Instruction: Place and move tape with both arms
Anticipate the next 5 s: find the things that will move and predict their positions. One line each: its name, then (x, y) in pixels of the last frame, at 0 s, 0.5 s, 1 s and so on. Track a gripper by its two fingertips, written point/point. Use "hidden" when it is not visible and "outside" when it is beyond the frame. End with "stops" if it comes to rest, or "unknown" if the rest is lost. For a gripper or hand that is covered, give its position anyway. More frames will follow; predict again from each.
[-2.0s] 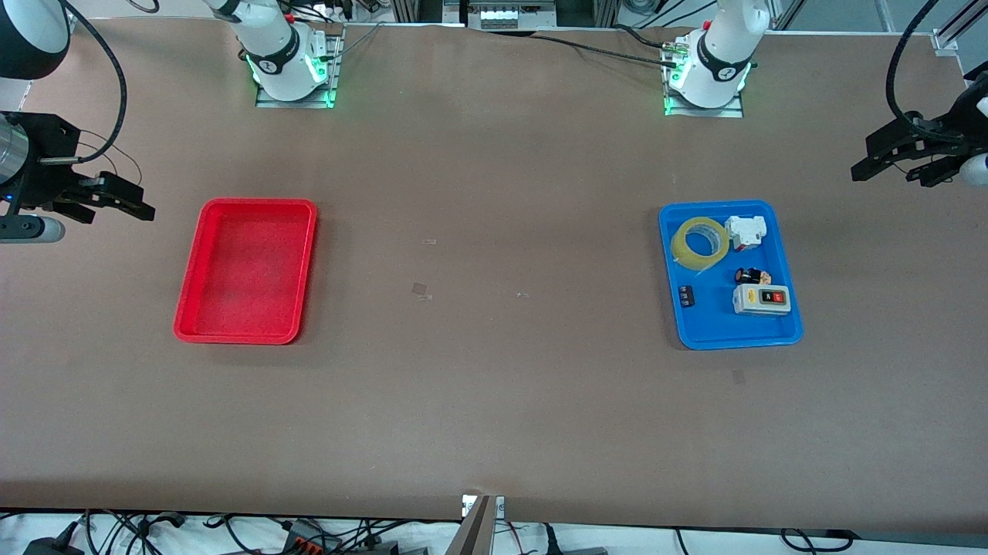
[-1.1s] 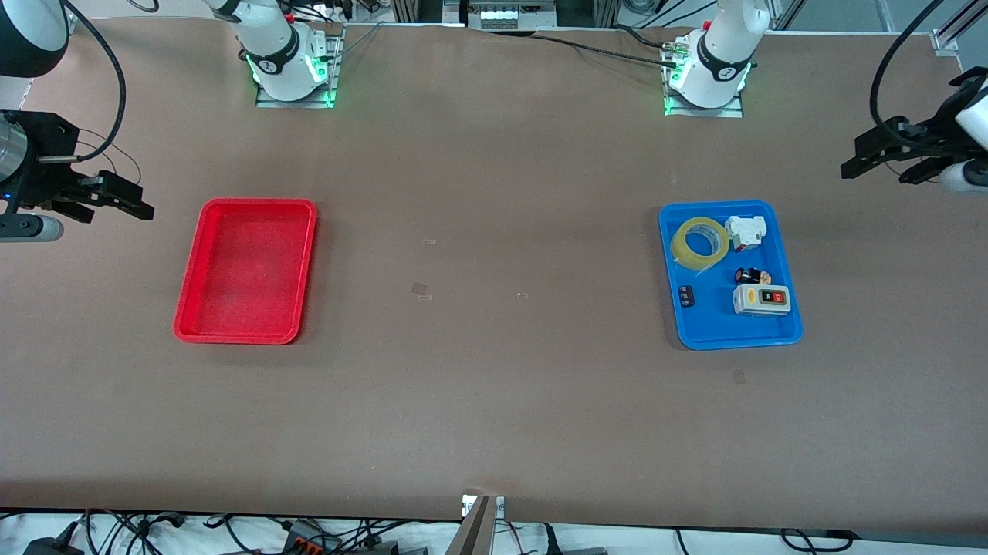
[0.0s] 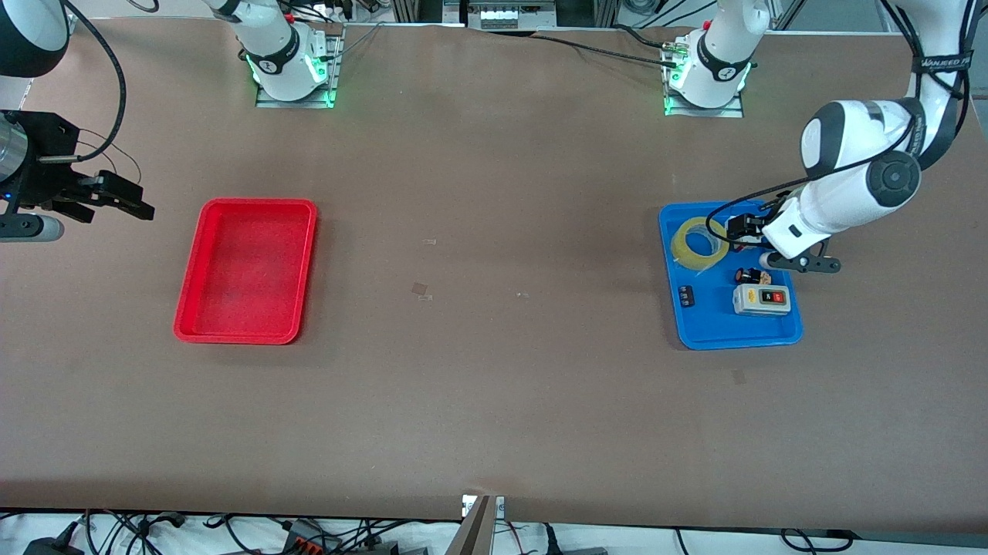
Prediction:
yellow tape roll: (699, 242) (699, 242) (699, 242) (691, 249) (627, 263) (516, 268) (479, 267) stops
robot's left gripper: (733, 235)/(775, 238) (712, 237)/(752, 240) (714, 240)/(732, 241) (728, 239)/(736, 239) (653, 258)/(661, 256) (523, 258)/(530, 254) (483, 265)/(507, 252) (561, 286)/(599, 260) (674, 268)/(719, 251) (771, 206)/(823, 203) (852, 202)/(914, 202)
robot's right gripper: (87, 215)/(146, 213) (88, 215)/(146, 213) (88, 215)/(147, 213) (88, 215)/(147, 213) (88, 215)/(147, 213) (92, 222)/(149, 221) (103, 235)/(158, 234) (172, 256)/(219, 252) (310, 277)/(353, 269) (435, 273)/(476, 268) (446, 266)/(485, 261)

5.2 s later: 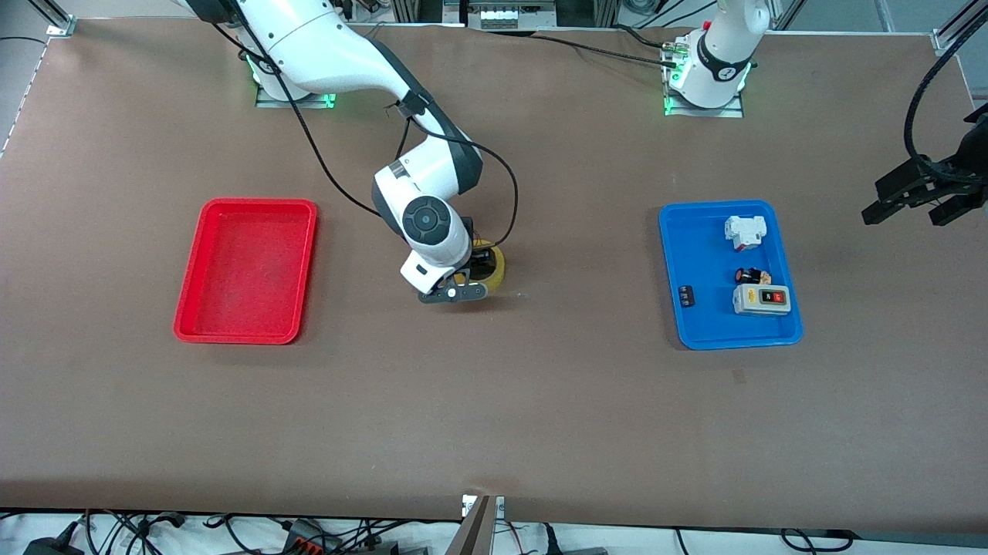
yellow tape roll: (479, 267) (478, 267) (450, 270) (355, 275) (254, 277) (255, 272) stops
robot's left gripper: (875, 213)/(942, 214) (885, 204)/(951, 204) (874, 196)/(939, 196) (874, 200)/(940, 201) (875, 202)/(943, 205) (871, 201)/(938, 204) (861, 204)/(927, 207) (842, 212)/(905, 214) stops
robot's right gripper: (444, 267)/(483, 262) (445, 267)/(470, 265) (443, 266)/(452, 265) (304, 267)/(315, 269) (224, 273)/(234, 274) (228, 263)/(237, 265) (230, 258)/(239, 259) (202, 263)/(240, 267) (135, 263)/(187, 266) (98, 259)/(158, 260) (81, 249)/(140, 249)

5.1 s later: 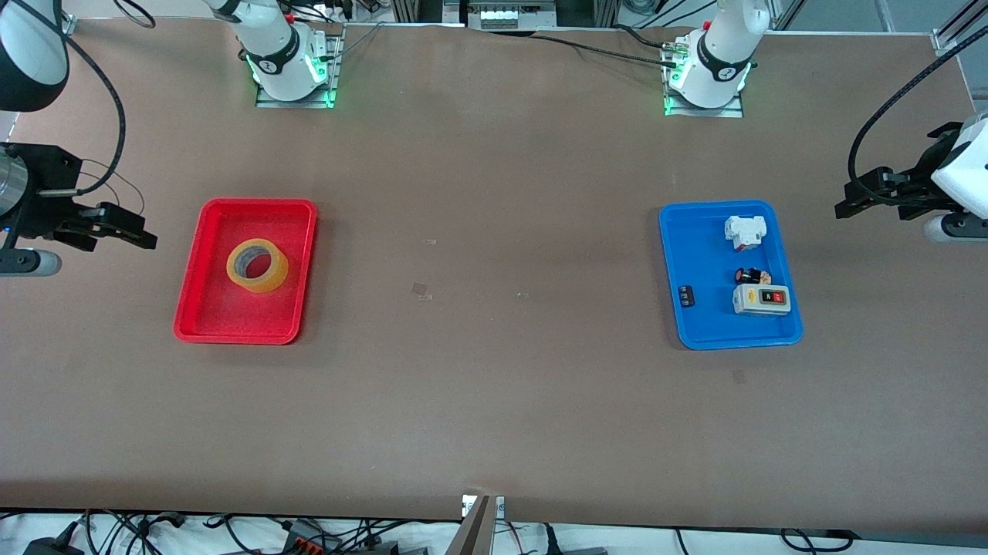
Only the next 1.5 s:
robot's right gripper: (90, 243)/(148, 242) (105, 233)/(163, 231) (99, 217)/(157, 215) (101, 212)/(159, 210)

